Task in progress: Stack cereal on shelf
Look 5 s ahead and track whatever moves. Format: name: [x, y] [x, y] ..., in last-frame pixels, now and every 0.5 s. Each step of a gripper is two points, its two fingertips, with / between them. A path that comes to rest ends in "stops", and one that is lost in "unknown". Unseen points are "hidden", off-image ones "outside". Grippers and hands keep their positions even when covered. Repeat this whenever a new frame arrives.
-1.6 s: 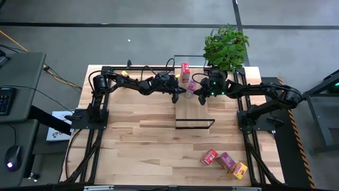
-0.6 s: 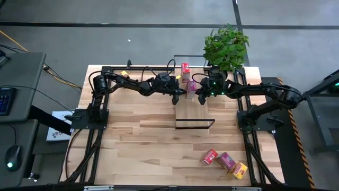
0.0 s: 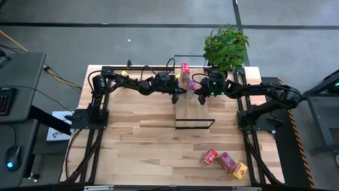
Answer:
robot's left gripper: [186, 92]/[186, 92] [186, 92]/[186, 92] [186, 90]/[186, 94] [182, 89]/[183, 93] [177, 86]/[177, 90] [161, 77]/[163, 81] [138, 70]/[142, 75] [120, 69]/[127, 74] [119, 73]/[125, 77] [120, 78]/[126, 83] [123, 83]/[126, 84]
robot's right gripper: [193, 93]/[193, 93] [193, 93]/[193, 93] [193, 93]/[193, 93] [193, 93]/[193, 93] [197, 93]/[197, 93] [200, 96]/[200, 96] [200, 96]/[200, 96] [200, 96]/[200, 96] [200, 96]/[200, 96] [200, 96]/[200, 96] [196, 94]/[196, 94]

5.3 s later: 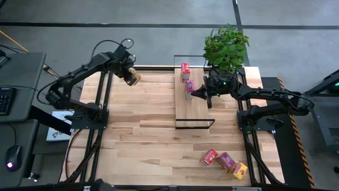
yellow cereal box: [131, 76] [153, 81] [165, 86] [169, 87] [175, 89] [188, 95] [195, 95] [191, 93] stops
robot's left gripper: [129, 77]/[131, 79] [150, 80]/[151, 83] [163, 85]/[163, 89] [166, 84]/[166, 89] [160, 84]/[160, 91] [161, 87]/[162, 94] [166, 88]/[166, 94] [183, 89]/[183, 96] stops
robot's right gripper: [191, 94]/[191, 94] [181, 93]/[181, 82] [171, 95]/[171, 82] [171, 93]/[171, 85] [176, 92]/[176, 86] [195, 103]/[195, 99] [199, 100]/[199, 96] [192, 97]/[193, 92] [190, 99]/[191, 94] stops

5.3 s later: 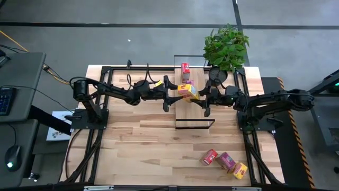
yellow cereal box: [189, 93] [188, 95] [188, 96] [188, 97] [188, 97] [183, 100] [179, 105] [184, 107] [181, 107] stops
robot's left gripper: [183, 87]/[183, 96] [183, 84]/[184, 98] [183, 84]/[184, 98] [187, 91]/[186, 104] [186, 93]/[186, 99] [176, 99]/[175, 104] [179, 102]/[178, 107] [186, 103]/[185, 109] [188, 102]/[187, 110] [188, 102]/[186, 110] [184, 93]/[183, 102]
robot's right gripper: [190, 101]/[190, 96] [190, 102]/[190, 97] [190, 104]/[190, 99] [191, 106]/[190, 101] [190, 105]/[190, 97] [198, 104]/[198, 93] stops

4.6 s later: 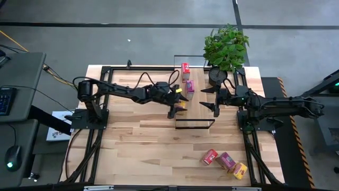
yellow cereal box: [179, 107] [179, 107] [179, 107] [179, 107] [180, 106] [181, 106] [182, 105] [183, 105] [183, 105] [185, 105] [186, 105]
robot's left gripper: [188, 101]/[187, 110] [180, 92]/[179, 100] [161, 107]/[161, 107] [172, 115]/[172, 115] [175, 106]/[175, 106] [175, 106]/[175, 106] [179, 110]/[179, 110] [178, 106]/[178, 106] [179, 104]/[179, 104] [181, 105]/[181, 105] [182, 108]/[182, 108]

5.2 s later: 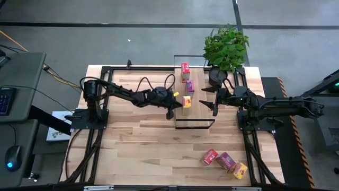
purple cereal box: [225, 161] [225, 161] [225, 161] [225, 161] [225, 161] [225, 161] [225, 161] [225, 162] [228, 164] [221, 127] [212, 89]
robot's left gripper: [182, 106]/[182, 106] [182, 107]/[182, 107] [183, 107]/[183, 107] [177, 95]/[177, 95] [167, 87]/[167, 87] [169, 96]/[169, 96] stops
robot's right gripper: [199, 101]/[201, 90] [199, 101]/[201, 90] [199, 101]/[201, 90] [201, 96]/[204, 86] [214, 119]/[218, 112] [227, 149]/[235, 143] [222, 160]/[229, 153] [222, 161]/[228, 153] [228, 161]/[229, 158] [215, 141]/[214, 137] [215, 87]/[218, 85]

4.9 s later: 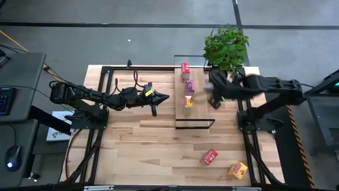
purple cereal box: [212, 89] [208, 86] [204, 89] [203, 89] stops
robot's right gripper: [214, 91]/[217, 89] [207, 85]/[209, 84] [204, 87]/[206, 86] [201, 87]/[206, 85] [199, 85]/[206, 83] [205, 82]/[211, 79] [215, 86]/[215, 86] [208, 89]/[208, 89] [205, 92]/[205, 92] [204, 93]/[204, 93] [210, 93]/[210, 93]

